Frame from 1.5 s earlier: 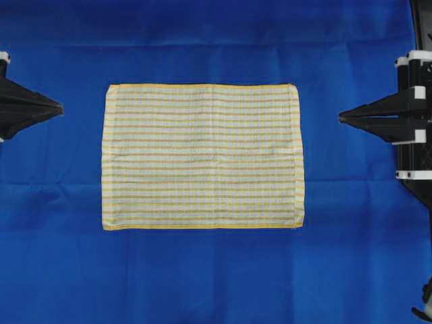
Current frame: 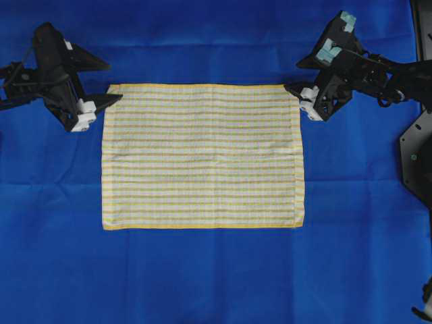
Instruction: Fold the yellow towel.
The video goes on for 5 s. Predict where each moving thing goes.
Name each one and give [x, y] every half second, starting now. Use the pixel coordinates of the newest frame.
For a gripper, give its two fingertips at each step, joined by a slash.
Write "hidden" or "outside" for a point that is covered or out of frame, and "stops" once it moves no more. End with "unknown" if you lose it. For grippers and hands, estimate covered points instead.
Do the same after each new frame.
yellow checked towel: [203, 157] [204, 155] [204, 153] [204, 147] [204, 148] [203, 169] [203, 177] [203, 181] stops
robot's left gripper: [107, 67]/[121, 100] [109, 88]/[112, 95] [113, 87]/[115, 90] [112, 74]/[114, 77] [111, 86]/[113, 90] [106, 139]/[106, 144] [99, 185]/[98, 190] [105, 190]/[105, 194] [106, 176]/[102, 210] [116, 139]/[116, 174] [113, 135]/[115, 169]
robot's right gripper: [284, 88]/[303, 64] [290, 86]/[297, 78] [292, 85]/[295, 80] [291, 77]/[295, 72] [292, 82]/[296, 78] [294, 137]/[296, 132] [299, 181]/[300, 174] [301, 188]/[302, 182] [293, 209]/[298, 174] [288, 170]/[297, 137] [288, 157]/[301, 127]

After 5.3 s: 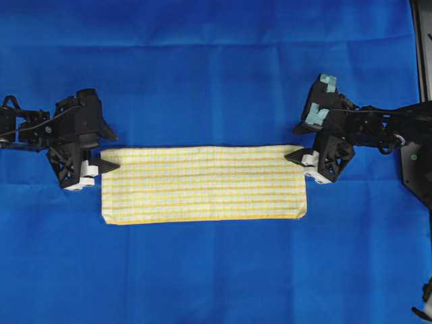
yellow checked towel: [203, 184] [203, 179] [207, 165] [211, 151] [215, 138] [215, 123] [235, 121] [259, 120] [269, 122] [254, 130] [236, 137]
robot's left gripper: [113, 137]/[116, 168] [113, 150]/[113, 154] [115, 147]/[115, 151] [112, 135]/[112, 139] [116, 164]/[116, 168] [155, 200]/[154, 205] [231, 218]/[230, 223] [258, 220]/[257, 225] [284, 218]/[283, 223] [252, 216]/[251, 221] [221, 223]/[221, 227]
robot's right gripper: [286, 159]/[300, 131] [289, 148]/[291, 143] [289, 144]/[291, 139] [302, 139]/[303, 134] [296, 99]/[298, 95] [276, 36]/[279, 32] [245, 8]/[248, 4] [256, 11]/[260, 7] [282, 15]/[285, 11] [247, 25]/[250, 21] [213, 31]/[216, 26]

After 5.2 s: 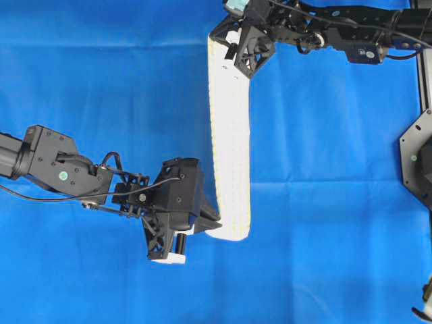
yellow checked towel: [230, 138] [217, 140] [211, 141] [211, 141] [211, 141] [211, 140] [209, 135] [209, 134] [210, 131] [209, 150] [209, 168]
robot's left gripper: [220, 223]/[220, 228] [211, 210]/[208, 237] [191, 153]/[190, 182] [178, 105]/[181, 133] [182, 56]/[192, 95] [179, 30]/[195, 62] [188, 41]/[192, 48] [184, 46]/[186, 51] [185, 41]/[187, 45] [184, 84]/[185, 90] [182, 154]/[182, 159]
robot's right gripper: [212, 32]/[215, 28] [198, 45]/[218, 15] [226, 54]/[243, 24] [257, 80]/[271, 47] [246, 50]/[267, 20] [233, 58]/[254, 33] [237, 53]/[245, 44] [238, 48]/[243, 43] [239, 42]/[244, 36] [239, 80]/[243, 73] [238, 153]/[241, 145]

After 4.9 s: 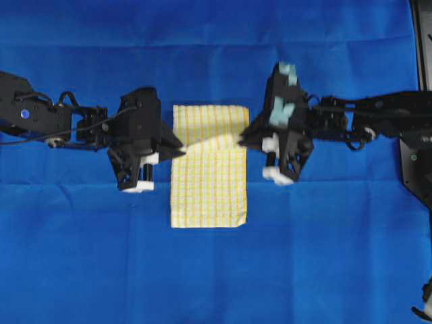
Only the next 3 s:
yellow checked towel: [209, 167] [209, 173] [209, 176] stops
robot's left gripper: [183, 147]/[183, 153] [178, 182]/[178, 188] [179, 201]/[179, 207] [184, 190]/[180, 217] [158, 179]/[152, 210] [107, 156]/[99, 190] [67, 133]/[61, 166]
robot's right gripper: [238, 142]/[241, 134] [234, 180]/[235, 172] [233, 208]/[234, 199] [231, 224]/[235, 185] [257, 218]/[255, 176] [311, 188]/[305, 145] [346, 173]/[341, 131]

